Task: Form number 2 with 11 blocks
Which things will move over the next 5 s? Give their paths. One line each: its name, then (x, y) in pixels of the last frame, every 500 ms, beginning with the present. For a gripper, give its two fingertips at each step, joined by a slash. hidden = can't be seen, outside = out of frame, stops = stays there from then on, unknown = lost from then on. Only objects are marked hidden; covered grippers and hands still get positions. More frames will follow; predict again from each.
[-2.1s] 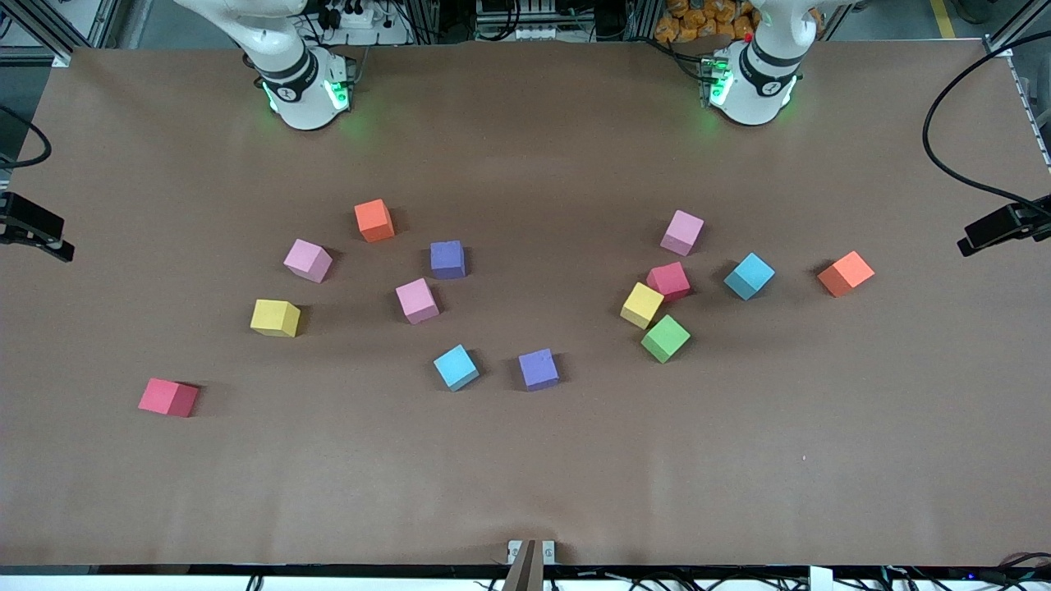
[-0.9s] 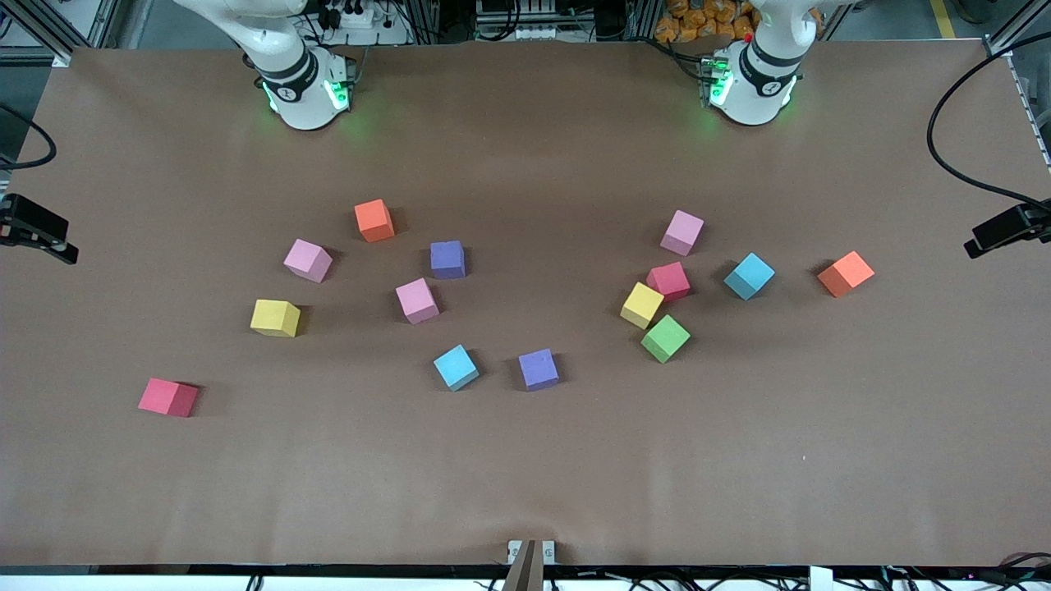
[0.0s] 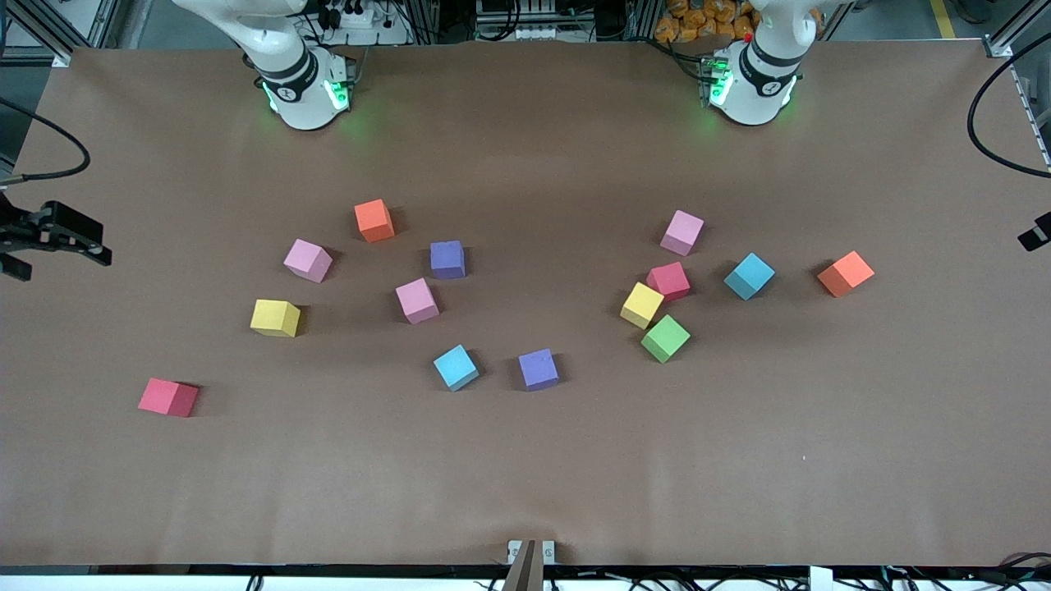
robot's left gripper: (1026, 245)/outside (984, 277)/(1037, 257) (926, 326)/(967, 305) (860, 352)/(903, 331) (756, 346)/(800, 324) (711, 315)/(751, 293) (660, 257)/(706, 253) (667, 244)/(709, 257) (674, 228)/(714, 243) (658, 226)/(696, 242) (655, 227)/(692, 243)
robot's right gripper: (34, 273)/(108, 259) (91, 281)/(160, 263) (94, 291)/(162, 269) (152, 355)/(212, 329) (222, 358)/(272, 333) (216, 325)/(263, 307) (196, 307)/(241, 295) (207, 299)/(250, 293) (221, 304)/(264, 297) (231, 315)/(274, 298) (229, 329)/(265, 298)

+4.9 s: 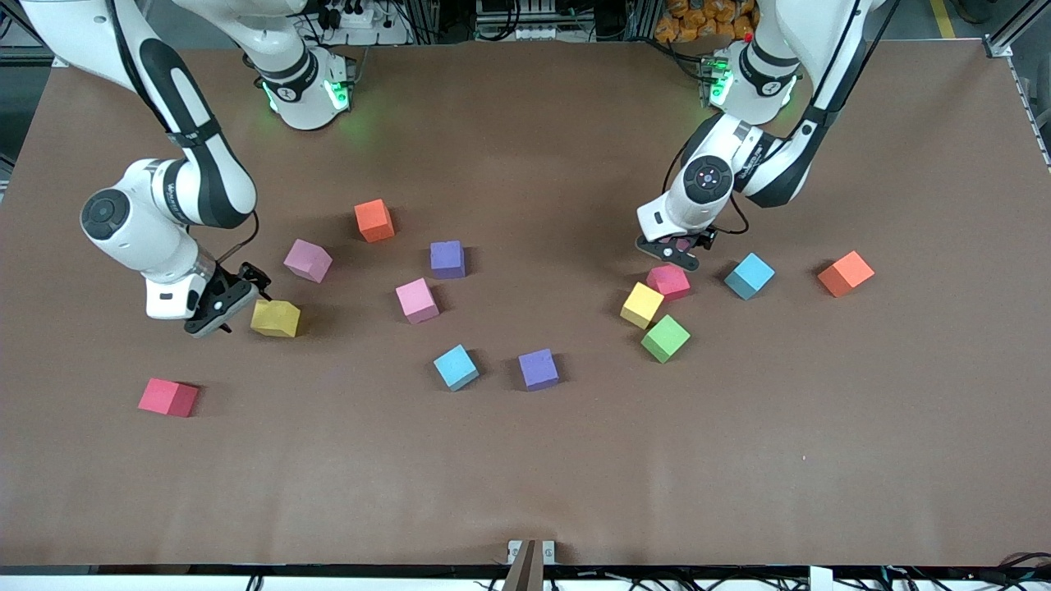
yellow block: (274, 318) (274, 318) (275, 318) (276, 318) (276, 320) (276, 321) (276, 323) (265, 320) (228, 277) (257, 256) (313, 245)
robot's left gripper: (654, 227)/(692, 243) (659, 224)/(696, 240) (667, 232)/(692, 236) (644, 232)/(670, 232) (583, 205)/(608, 206) (530, 177)/(554, 177) (515, 168)/(539, 167) (510, 163)/(538, 162) (504, 163)/(544, 160) (571, 240)/(613, 226) (672, 298)/(715, 282)
robot's right gripper: (228, 328)/(265, 299) (244, 333)/(270, 296) (254, 335)/(273, 296) (256, 341)/(271, 302) (258, 341)/(272, 303) (264, 341)/(276, 303) (269, 337)/(278, 309) (258, 337)/(265, 312) (222, 297)/(228, 270) (253, 273)/(257, 245) (304, 263)/(312, 235)

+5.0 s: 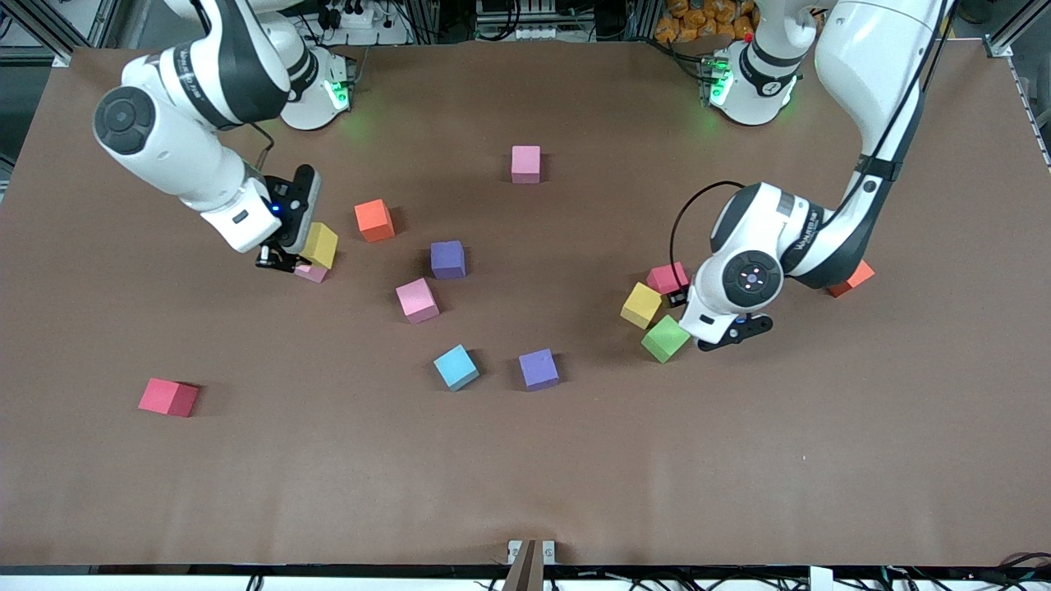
yellow block: (315, 245) (375, 221) (413, 203) (452, 185) (488, 167) (486, 167) (490, 161) (492, 167) (493, 167) (499, 166) (501, 182)
red block: (668, 281) (668, 281) hidden hidden hidden (667, 284) hidden hidden hidden hidden (711, 286)
robot's left gripper: (674, 298)/(717, 282) (670, 273)/(715, 261) (656, 266)/(698, 256) (647, 270)/(688, 261) (645, 284)/(685, 274) (652, 295)/(693, 286) (646, 291)/(686, 281) (652, 290)/(678, 283) (665, 287)/(691, 278) (660, 278)/(686, 268) (692, 297)/(716, 280)
robot's right gripper: (306, 263)/(313, 234) (370, 236)/(372, 208) (447, 193)/(447, 168) (472, 177)/(473, 155) (486, 181)/(486, 160) (485, 183)/(486, 162) (489, 176)/(489, 155) (492, 182)/(492, 161) (491, 182)/(491, 162) (498, 180)/(497, 160) (500, 198)/(499, 177)

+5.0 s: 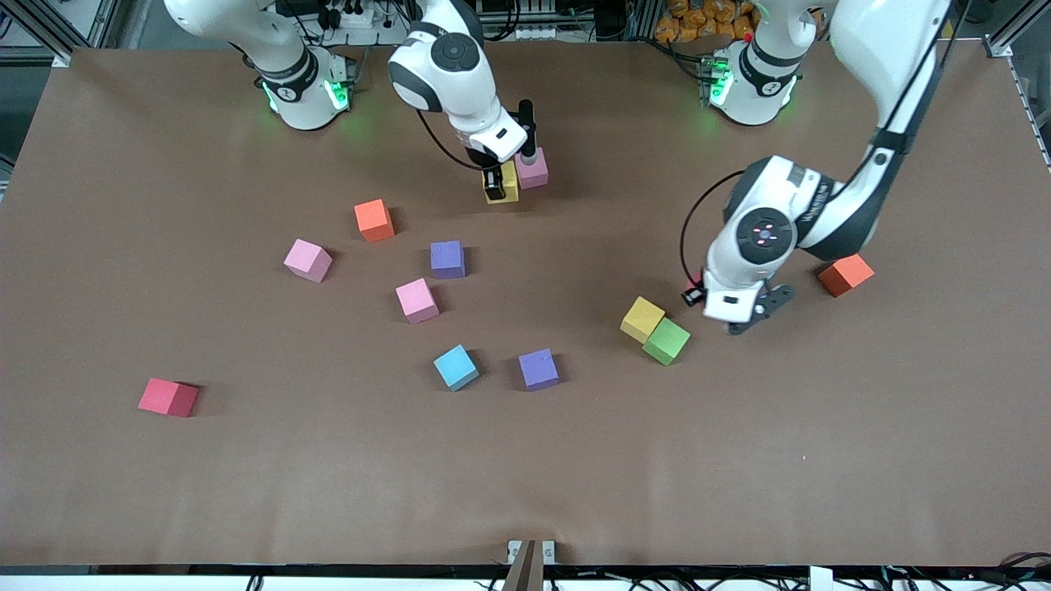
yellow block: (501, 182) (526, 174) (552, 166) (576, 158) (570, 160) (564, 162) stops
red block: (711, 286) (742, 294) (772, 302) (802, 310) (811, 313) (820, 315) (814, 313) (807, 305) (798, 303) (786, 302) (779, 300)
robot's left gripper: (693, 297)/(717, 281) (745, 317)/(762, 293) (778, 327)/(789, 299) (799, 330)/(807, 301) (812, 331)/(817, 301) (821, 337)/(826, 307) (813, 334)/(818, 304) (807, 324)/(811, 294) (797, 323)/(801, 292) (784, 321)/(789, 291) (775, 320)/(781, 290)
robot's right gripper: (500, 198)/(499, 177) (539, 173)/(536, 152) (577, 163)/(571, 142) (579, 171)/(574, 151) (573, 175)/(569, 155) (565, 176)/(563, 155) stops

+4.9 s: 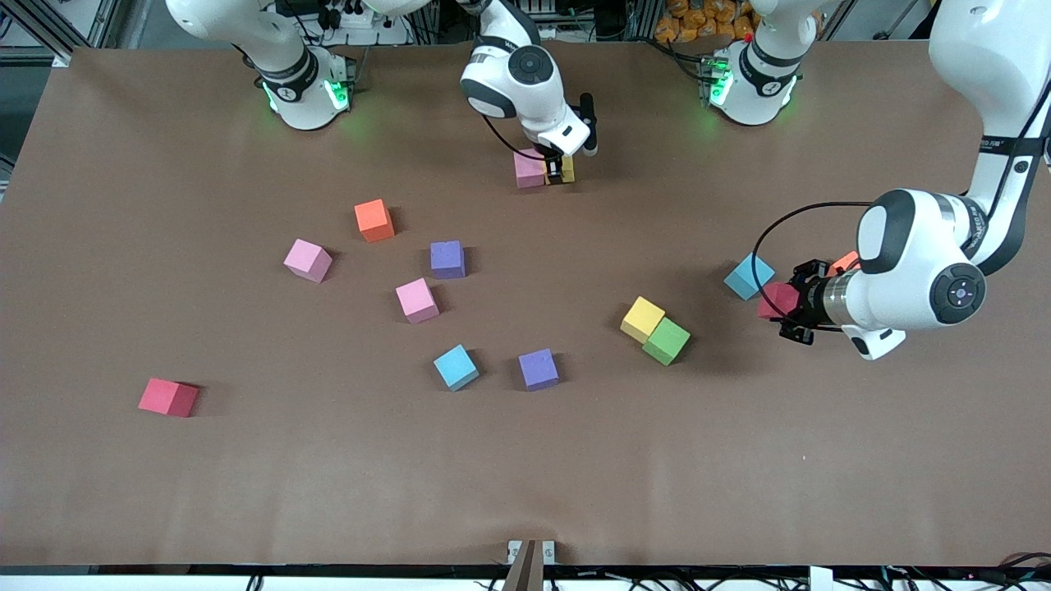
red block: (780, 300) (773, 300) (773, 300) (772, 300) (763, 293) (743, 279) (684, 246) (621, 210) (594, 191) (594, 187) (598, 178)
robot's left gripper: (777, 320)/(783, 290) (771, 319)/(777, 290) (771, 319)/(777, 290) (770, 318)/(776, 289) (767, 313)/(771, 284) (745, 298)/(748, 269) (690, 260)/(690, 231) (621, 227)/(619, 201) (582, 197)/(580, 173) (597, 210)/(592, 185) (601, 193)/(595, 169)
robot's right gripper: (558, 179)/(556, 158) (558, 179)/(556, 159) (557, 182)/(555, 157) (559, 183)/(557, 156) (551, 171)/(549, 143) (520, 171)/(521, 140) (391, 218)/(418, 178) (250, 270)/(297, 236) (175, 301)/(225, 272) (163, 339)/(205, 303) (144, 354)/(185, 316)

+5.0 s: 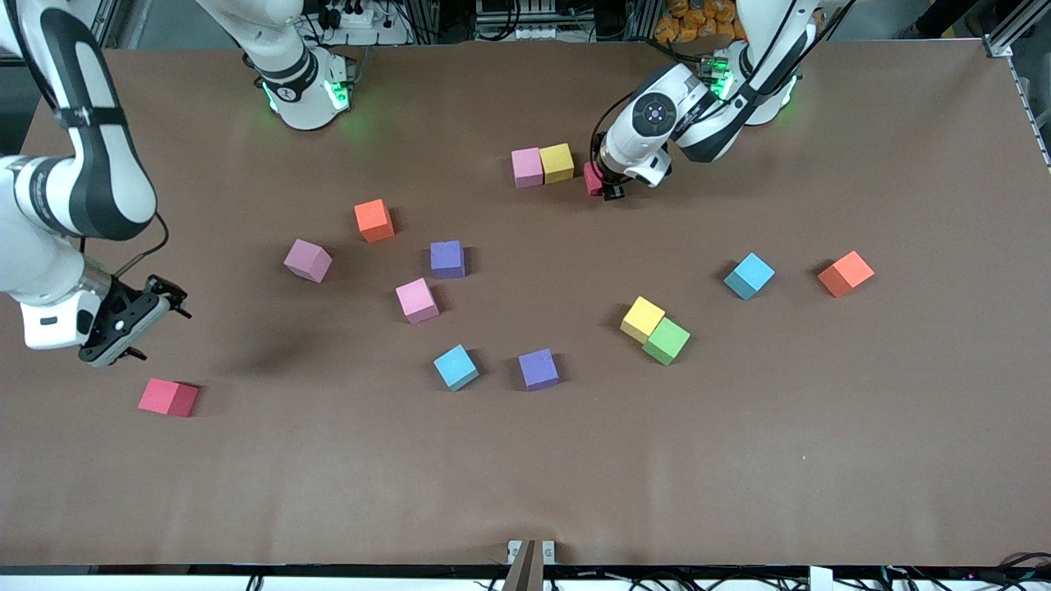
red block: (598, 177) (588, 166) (588, 161) (582, 157) (580, 169) stops
robot's left gripper: (601, 192)/(595, 168) (592, 180)/(586, 157) (592, 177)/(585, 154) (584, 174)/(578, 151) (583, 189)/(579, 166) (577, 192)/(575, 169) (573, 184)/(571, 161) (573, 184)/(571, 161) (577, 189)/(575, 153) (579, 186)/(578, 150) (608, 224)/(606, 186)
robot's right gripper: (143, 355)/(184, 317) (158, 382)/(190, 341) (160, 387)/(188, 345) (152, 404)/(177, 361) (141, 411)/(164, 367) (147, 414)/(166, 370) (150, 416)/(169, 373) (152, 415)/(169, 375) (155, 410)/(167, 383) (157, 413)/(169, 386) (164, 403)/(176, 375)

